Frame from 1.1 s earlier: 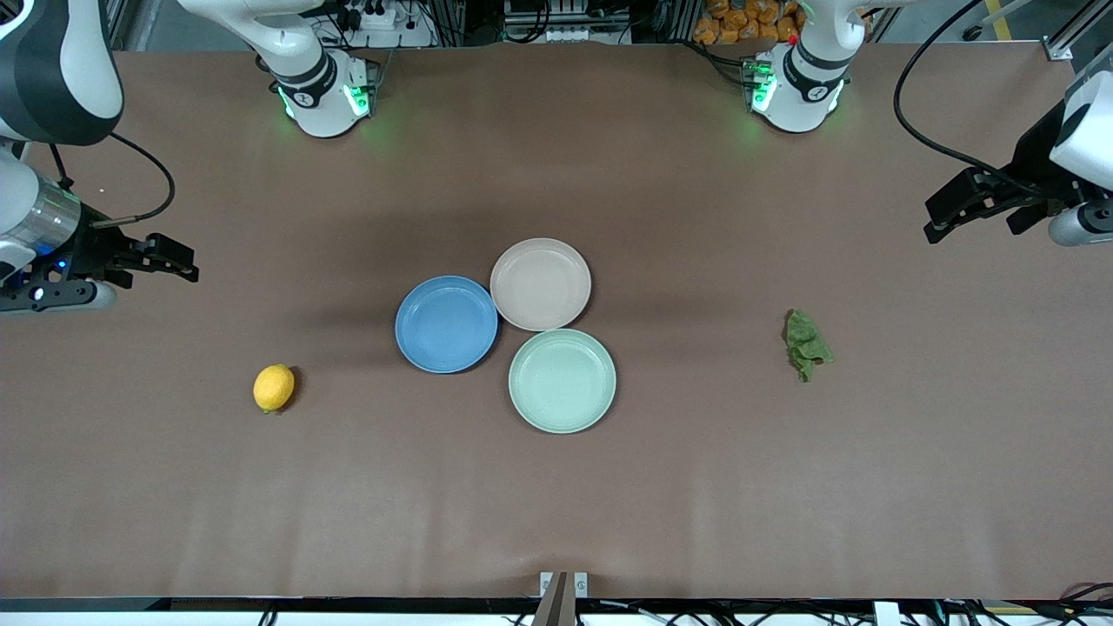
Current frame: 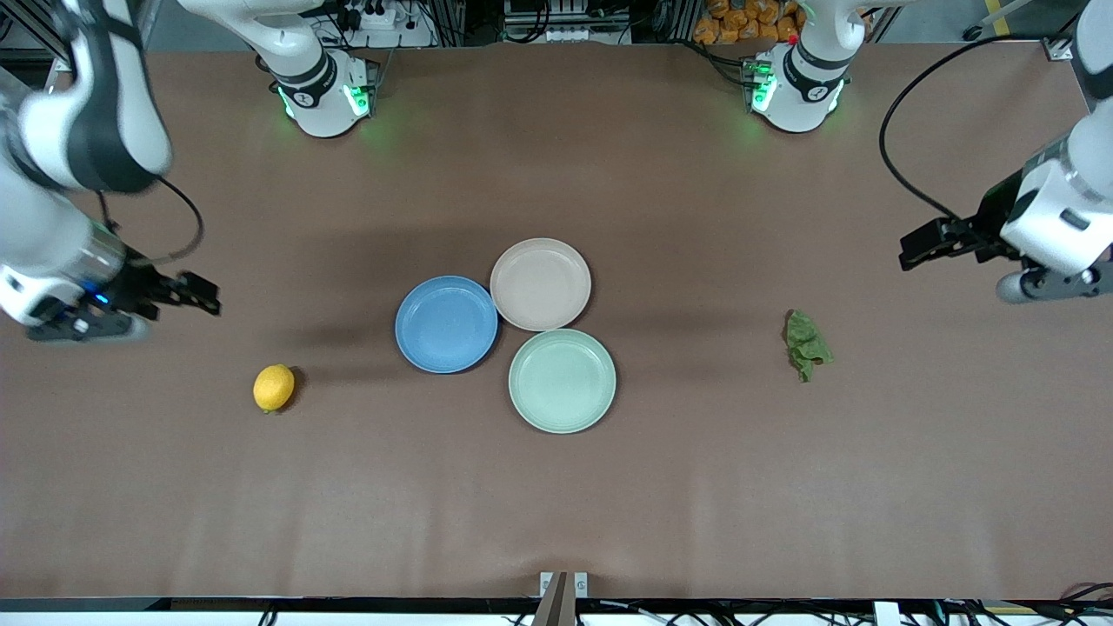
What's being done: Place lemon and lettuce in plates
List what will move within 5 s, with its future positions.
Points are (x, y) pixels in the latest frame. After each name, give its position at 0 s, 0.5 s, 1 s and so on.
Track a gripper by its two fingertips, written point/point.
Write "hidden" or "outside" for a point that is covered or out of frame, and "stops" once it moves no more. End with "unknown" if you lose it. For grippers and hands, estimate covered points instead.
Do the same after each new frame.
yellow lemon: (273, 388) (273, 388) (273, 388) (296, 382) (319, 376) (395, 344) hidden hidden (442, 315) stops
green lettuce leaf: (805, 344) (805, 344) (805, 344) (805, 344) (805, 344) (805, 344) (805, 344) (805, 338) (796, 322) (716, 290) (616, 257)
robot's left gripper: (904, 265)/(973, 257) (852, 319)/(909, 311) (802, 348)/(851, 341) (794, 354)/(840, 349) (794, 356)/(838, 350) (788, 353)/(831, 347) (800, 353)/(818, 350) (810, 352)/(813, 352) (802, 330)/(803, 330) (706, 295)/(708, 295) (614, 270)/(615, 270)
robot's right gripper: (157, 314)/(214, 309) (216, 367)/(266, 364) (237, 388)/(284, 386) (259, 391)/(290, 390) (305, 371)/(337, 372) (397, 327)/(429, 328) (427, 319)/(458, 319) (400, 330)/(448, 333) (302, 335)/(363, 345) (172, 310)/(238, 323) (122, 304)/(191, 314)

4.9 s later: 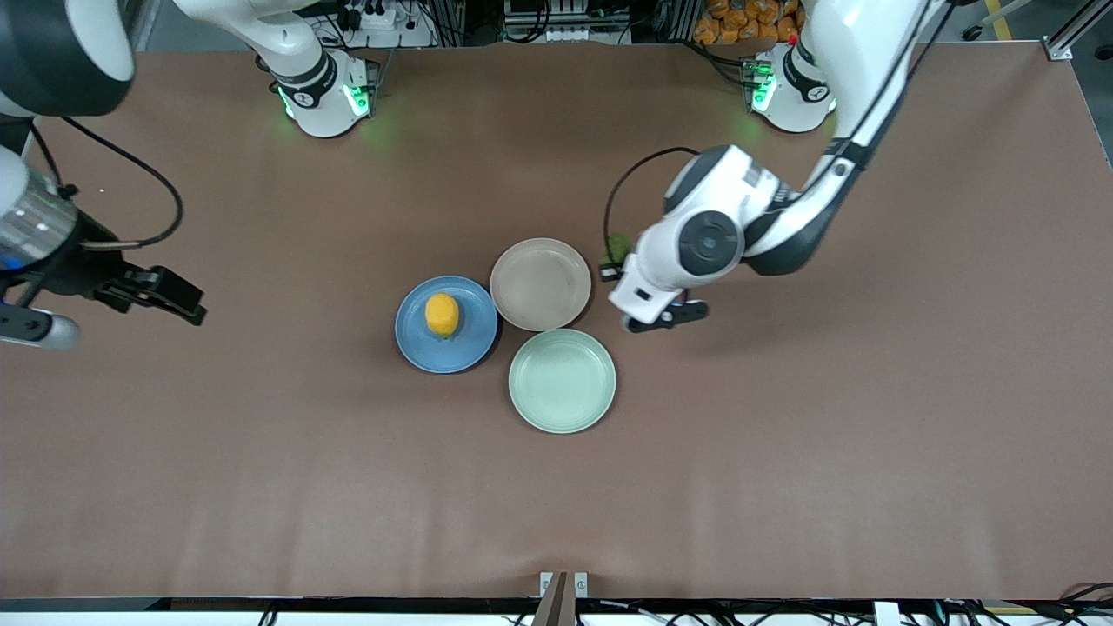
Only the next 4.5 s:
green lettuce leaf: (624, 259) hidden hidden hidden (551, 268) stops
robot's left gripper: (621, 271)/(623, 271) (569, 266)/(570, 266) (548, 268)/(549, 268) (536, 276)/(555, 272) (562, 315)/(608, 306) (689, 341)/(742, 333) (835, 336)/(893, 329) (918, 295)/(982, 288) (946, 279)/(1013, 268) (945, 279)/(1012, 268)
robot's right gripper: (130, 305)/(197, 317) (68, 288)/(141, 293) (41, 273)/(116, 271) (46, 264)/(121, 260) (51, 257)/(125, 253) (57, 258)/(131, 253) (53, 253)/(128, 247) (50, 250)/(126, 244) stops

